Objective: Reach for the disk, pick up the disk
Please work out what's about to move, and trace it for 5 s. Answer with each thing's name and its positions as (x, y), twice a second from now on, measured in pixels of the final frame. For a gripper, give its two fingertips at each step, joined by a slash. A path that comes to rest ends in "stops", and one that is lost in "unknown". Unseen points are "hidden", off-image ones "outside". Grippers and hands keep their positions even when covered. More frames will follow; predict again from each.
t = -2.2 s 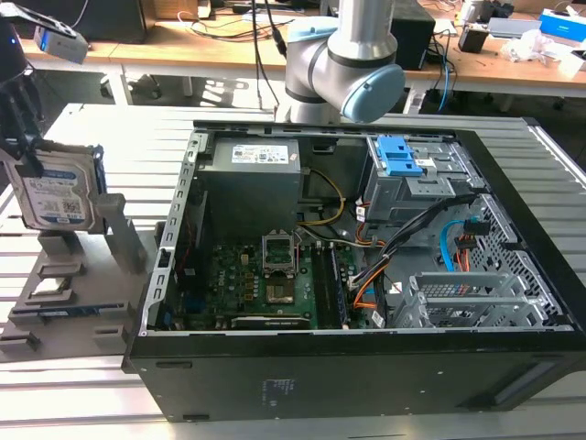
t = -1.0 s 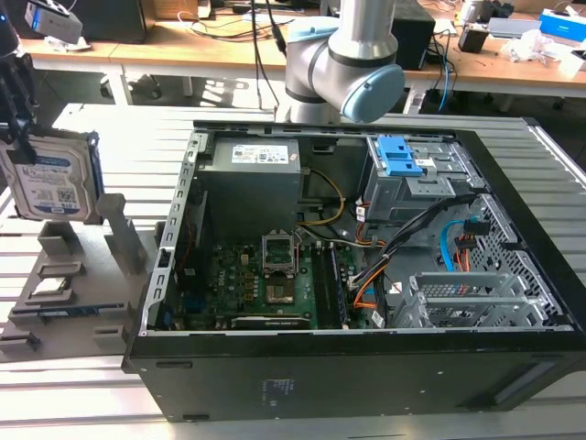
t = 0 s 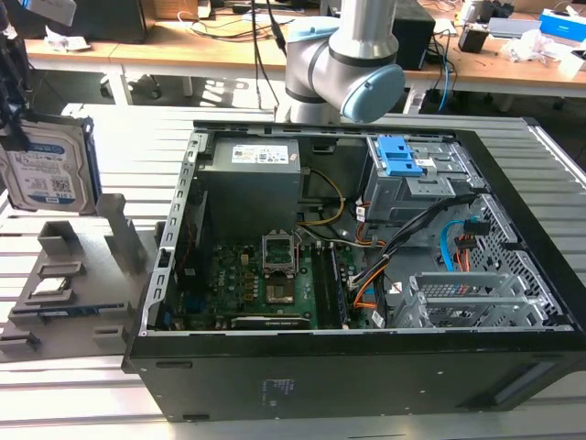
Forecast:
hard disk in blue caddy: (48, 164) (45, 157) (42, 149) (38, 140) (35, 131) (32, 123) (27, 112) (21, 99) (15, 88) (10, 76) (6, 67)
gripper: (23, 123)/(14, 136) (19, 115)/(9, 128) (13, 104)/(3, 116) (8, 93)/outside (2, 82)/outside outside outside outside outside outside outside

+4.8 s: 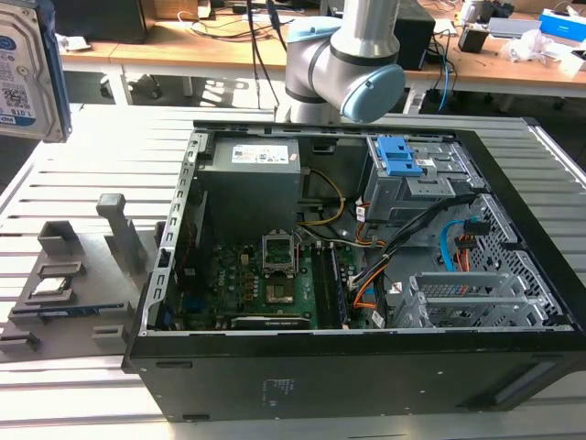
hard disk in blue caddy: (7, 70) (5, 64) (4, 60) (5, 60) (14, 60) (26, 61) (40, 61) (52, 62) (63, 62) (74, 63) (87, 63)
gripper: outside outside outside outside outside outside (3, 0)/outside (14, 1)/(1, 11) (32, 1)/(20, 11) (46, 2)/(35, 12) (58, 2)/(48, 12)

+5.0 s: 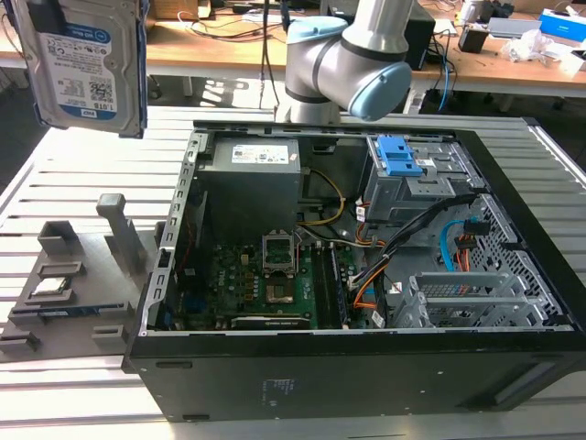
hard disk in blue caddy: (87, 63) (100, 64) (110, 64) (125, 65) (141, 66) (161, 66) (179, 67) (198, 67) (221, 68) (242, 68) (269, 69)
gripper: (58, 2)/(48, 12) (74, 3)/(64, 13) (86, 4)/(77, 13) (103, 4)/(95, 14) (120, 5)/(113, 15) (141, 5)/(135, 15) (163, 6)/(159, 16) (183, 7)/(180, 17) (209, 8)/(207, 18) (230, 9)/(230, 18) (252, 10)/(253, 19)

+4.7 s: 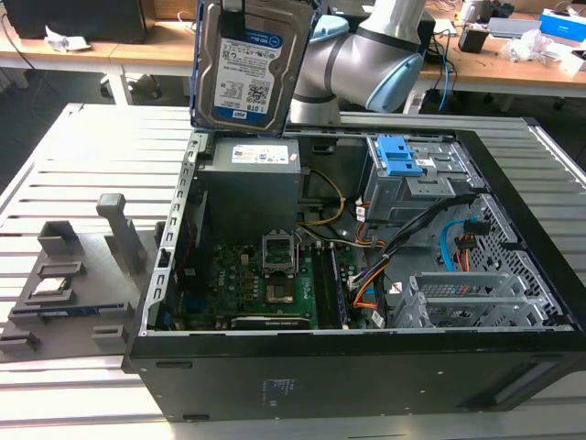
hard disk in blue caddy: (251, 69) (280, 69) (301, 70) (315, 71) (333, 71) (352, 72) (370, 72) (388, 73) (406, 73) (420, 73) (436, 74)
gripper: (240, 9)/(240, 19) (267, 10)/(269, 20) (290, 11)/(293, 21) (307, 12)/(311, 22) (327, 13)/(332, 23) (343, 14)/(348, 24) (360, 15)/(366, 25) (380, 16)/(388, 26) (400, 17)/(409, 27) (415, 18)/(425, 28) (431, 19)/(441, 28)

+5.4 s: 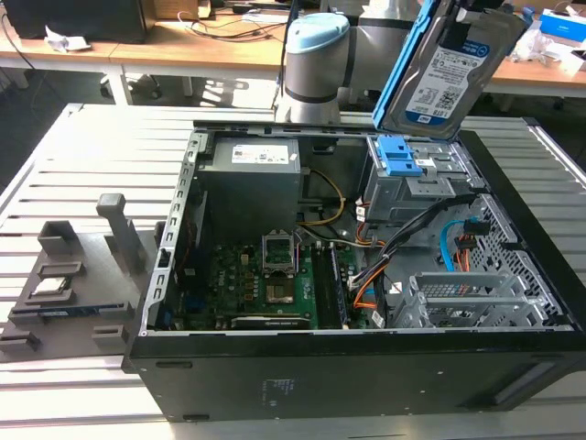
hard disk in blue caddy: (449, 74) (459, 74) (466, 75) (468, 75) (469, 75) (470, 76) (471, 77) (472, 78) (473, 80) (476, 82) (480, 87)
gripper: (445, 19)/(456, 29) (460, 20)/(471, 30) (464, 21)/(476, 31) (465, 21)/(477, 31) (466, 21)/(478, 31) (468, 23)/(480, 33) (469, 24)/(481, 35) (470, 25)/(482, 36) (471, 26)/(484, 37) (473, 29)/(486, 39) (477, 32)/(490, 44)

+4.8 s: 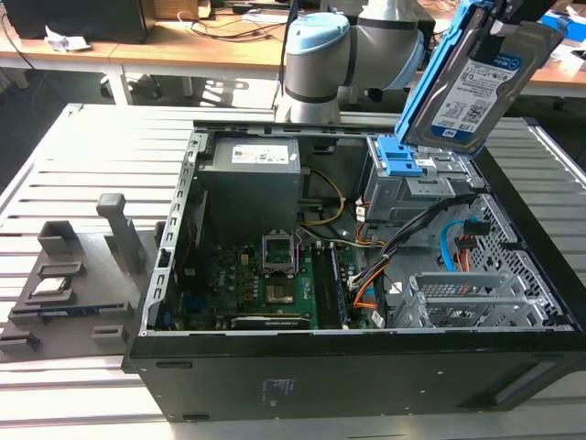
hard disk in blue caddy: (478, 84) (483, 90) (490, 99) (498, 110) (503, 116) (510, 126) (518, 138) (527, 153) (539, 170) (549, 185) (558, 199)
gripper: (475, 31)/(488, 41) (482, 37)/(496, 49) (489, 44)/(503, 56) (497, 52)/(512, 66) (502, 57)/(518, 71) (507, 64)/(525, 78) (518, 74)/(536, 90) (532, 90)/(553, 108) (548, 106)/(571, 127) (558, 118)/(583, 140) (572, 137)/outside

